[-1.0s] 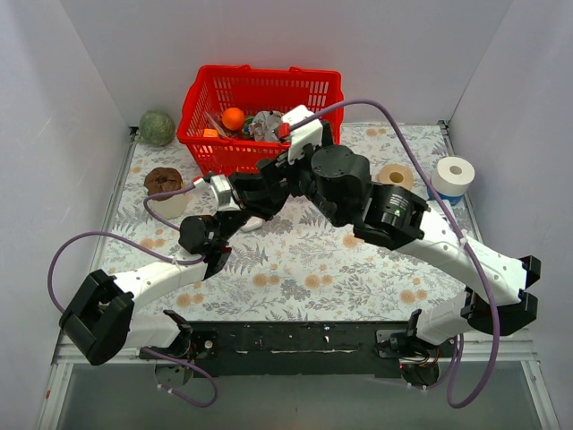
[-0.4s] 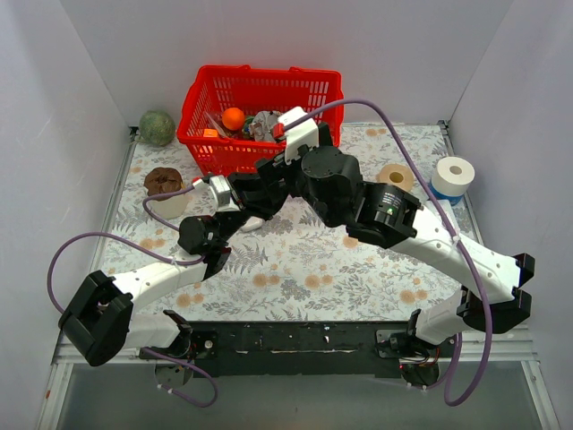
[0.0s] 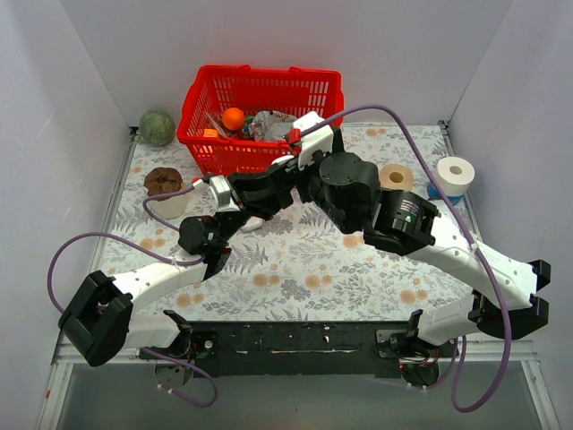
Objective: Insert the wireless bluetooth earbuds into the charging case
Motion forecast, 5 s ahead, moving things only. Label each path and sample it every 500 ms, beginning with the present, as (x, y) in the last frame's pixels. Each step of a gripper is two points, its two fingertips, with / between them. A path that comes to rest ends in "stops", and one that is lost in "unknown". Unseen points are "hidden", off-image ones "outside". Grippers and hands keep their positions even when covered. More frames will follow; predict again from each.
white earbud charging case: (283, 165) (283, 165) (280, 176) (276, 206) (278, 223) (279, 221) (282, 200) hidden hidden (292, 228) (292, 228)
robot's left gripper: (290, 168)/(296, 176) (290, 168)/(295, 176) (289, 168)/(294, 176) (283, 200)/(287, 210) (285, 225)/(286, 236) (285, 217)/(288, 227) (285, 201)/(289, 207) (293, 227)/(299, 225) (293, 230)/(303, 227) (264, 235)/(290, 228) (223, 224)/(254, 210)
robot's right gripper: (276, 173)/(312, 150) (283, 174)/(319, 153) (288, 171)/(326, 150) (316, 137)/(316, 137) (277, 184)/(277, 184) (274, 202)/(274, 202) (324, 191)/(324, 191) (330, 221)/(330, 221) (334, 222)/(334, 222) (335, 224)/(335, 224) (328, 239)/(356, 228)

